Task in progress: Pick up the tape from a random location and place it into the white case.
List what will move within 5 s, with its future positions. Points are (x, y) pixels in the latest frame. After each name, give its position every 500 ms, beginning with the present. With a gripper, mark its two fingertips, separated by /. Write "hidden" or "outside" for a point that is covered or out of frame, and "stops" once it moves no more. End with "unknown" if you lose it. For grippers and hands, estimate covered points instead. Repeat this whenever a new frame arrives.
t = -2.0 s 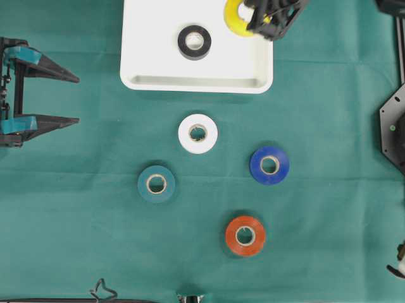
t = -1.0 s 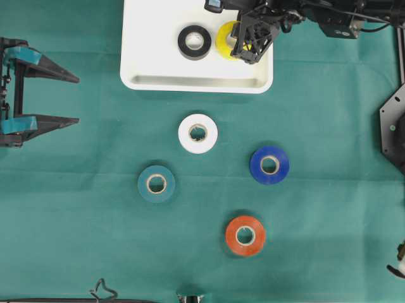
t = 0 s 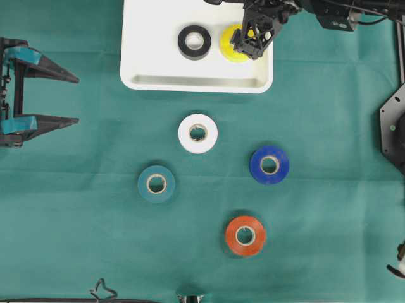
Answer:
robot's left gripper: (78, 78)/(76, 126) (78, 78)/(76, 126) (78, 78)/(76, 126) (78, 78)/(76, 126) (78, 77)/(76, 126) (72, 73)/(70, 123) (72, 73)/(69, 123) (72, 77)/(69, 127) (71, 112)/(57, 163) (108, 127)/(91, 180) (216, 156)/(202, 212)
robot's right gripper: (233, 42)/(251, 8) (238, 9)/outside (222, 34)/outside (200, 108)/(208, 60) (251, 101)/(258, 50) (301, 115)/(304, 65) (317, 125)/(317, 78) stops

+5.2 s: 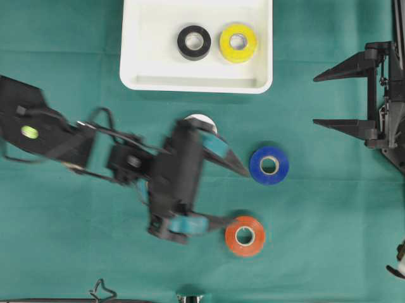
robot's left gripper: (246, 171)/(230, 227) (279, 189)/(263, 244) (279, 203)/(262, 256) (282, 206)/(264, 259) (278, 205)/(261, 258) (276, 205)/(259, 257) (269, 204)/(253, 253) (256, 205)/(242, 247) (260, 206)/(246, 247) (260, 198)/(248, 238) (251, 218)/(248, 228)

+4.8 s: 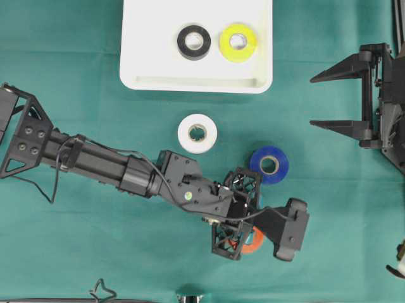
red tape roll: (244, 234) (243, 233) (245, 233) (251, 237) (252, 243) (252, 243) (252, 243) (249, 183) (240, 89) (212, 59) (183, 29)
robot's left gripper: (254, 215)/(250, 229) (250, 218)/(247, 227) (248, 216)/(245, 226) (262, 215)/(258, 226) (260, 216)/(256, 229) (260, 216)/(256, 230) (260, 216)/(256, 230) (257, 169)/(254, 182) (236, 33)/(238, 45) outside outside

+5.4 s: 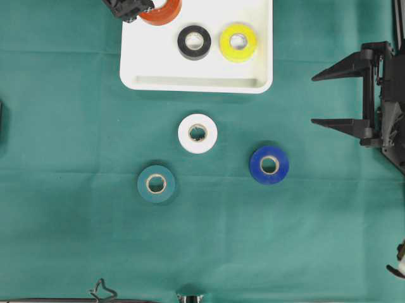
red tape roll: (159, 4) (159, 4) (157, 12) (153, 42) (154, 44) (155, 46) (156, 45) (156, 45) hidden hidden hidden
robot's left gripper: outside outside outside (146, 24)/(150, 33) (146, 26)/(150, 34) (145, 13)/(158, 49) outside/(160, 36) outside/(160, 18) (176, 44)/(177, 93) (182, 59)/(179, 109) (150, 53)/(148, 106)

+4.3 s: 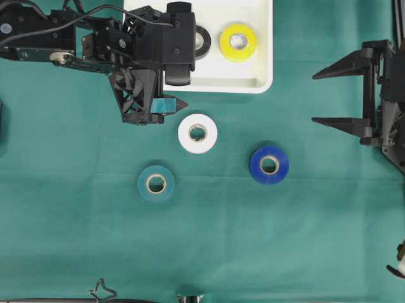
robot's left gripper: (186, 59)/(183, 109) (164, 56)/(162, 107) (126, 52)/(124, 106) (114, 56)/(113, 109) (105, 60)/(103, 112) stops
robot's right gripper: (314, 122)/(316, 76) (314, 121)/(316, 74) (313, 120)/(314, 72) (298, 111)/(300, 61) (272, 109)/(274, 59) (271, 108)/(273, 58) (272, 94)/(277, 44) (280, 93)/(286, 43) (281, 94)/(286, 45) (281, 103)/(285, 53) (280, 102)/(284, 53)

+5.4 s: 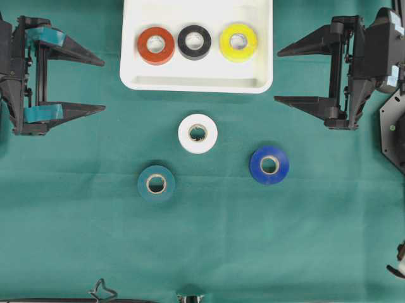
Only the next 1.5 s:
robot's left gripper: (104, 61)/(103, 113) (101, 61)/(100, 113) (101, 62)/(100, 113) (116, 62)/(115, 114)
robot's right gripper: (277, 102)/(281, 53) (282, 104)/(286, 54) (280, 105)/(284, 56) (271, 109)/(273, 60)

